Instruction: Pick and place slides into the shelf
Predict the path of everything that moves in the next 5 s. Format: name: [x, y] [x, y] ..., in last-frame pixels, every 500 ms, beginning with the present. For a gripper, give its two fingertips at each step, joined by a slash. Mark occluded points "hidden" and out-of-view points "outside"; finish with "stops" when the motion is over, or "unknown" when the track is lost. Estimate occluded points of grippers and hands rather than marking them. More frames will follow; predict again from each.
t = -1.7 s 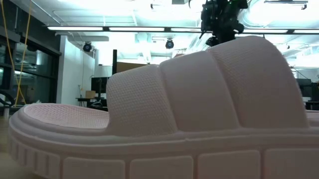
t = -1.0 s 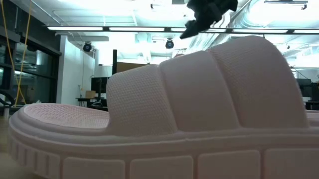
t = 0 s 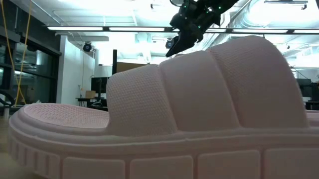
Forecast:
robot's right gripper: [170, 54]/[167, 56] [175, 60]/[173, 61] [171, 45]/[169, 47] [166, 34]/[163, 39] [163, 21]/[159, 29] outside/[154, 8] outside outside outside outside outside

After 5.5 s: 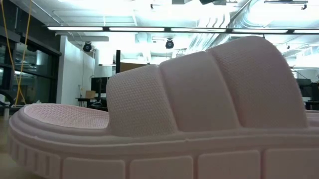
pink slide sandal: hidden hidden hidden hidden hidden hidden hidden hidden hidden [315, 107] [314, 93]
robot's right gripper: outside/[202, 5] [234, 10]/[220, 23] [273, 51]/[256, 54] [290, 7]/[273, 20] outside/[316, 42] outside outside outside outside outside outside

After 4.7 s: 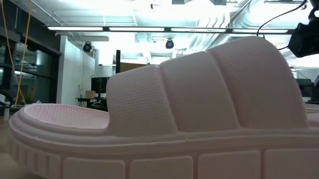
pink slide sandal: [315, 107] [312, 82] [308, 51] [291, 29] [246, 35] [214, 34] [190, 36] [173, 42] [161, 45] [162, 50] [172, 57]
robot's right gripper: outside outside [316, 27]/[316, 27] [286, 11]/[286, 11] [235, 17]/[235, 17] [205, 24]/[205, 24] [184, 20]/[184, 20] [170, 31]/[170, 31] [158, 27]/[158, 27] [159, 38]/[159, 38] [169, 46]/[169, 46]

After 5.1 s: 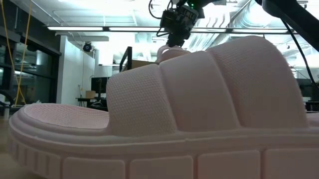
pink slide sandal: [174, 58] [177, 59] [177, 60] [176, 59] [175, 59] [175, 59] [178, 59] [182, 59] stops
black-framed wooden shelf: [183, 82] [185, 82] [185, 82] [185, 82] [185, 82] [185, 82] [187, 82] [191, 82] stops
robot's right gripper: [171, 47]/[171, 47] [173, 48]/[173, 48] [171, 47]/[170, 52] [167, 42]/[164, 49] [157, 27]/[154, 35] [158, 44]/[154, 50] [164, 52]/[162, 56] [169, 53]/[166, 57] [159, 41]/[156, 48] [154, 37]/[150, 45] [166, 49]/[159, 58]

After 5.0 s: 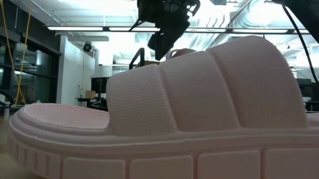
robot's left gripper: outside outside outside outside outside outside outside outside outside [134, 8]/[122, 16] outside
robot's right gripper: [166, 49]/[159, 58] [173, 38]/[163, 49] [178, 6]/[168, 21] outside outside outside outside outside outside outside outside

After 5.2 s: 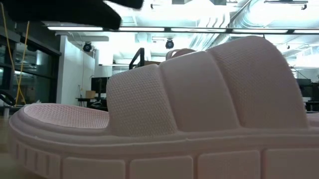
pink slide sandal: [199, 120] [199, 120] [199, 120] [199, 120] [202, 119] [209, 115] [214, 113] [219, 101] [219, 81] [218, 68] [215, 50]
robot's left gripper: outside/[129, 11] [147, 9]/[128, 25] [138, 10]/[114, 23] [157, 26]/[136, 47] [155, 64]/[133, 90] [170, 52]/[151, 74] [175, 44]/[158, 66] [171, 48]/[166, 55] [173, 45]/[172, 46] [170, 38]/[170, 38] outside

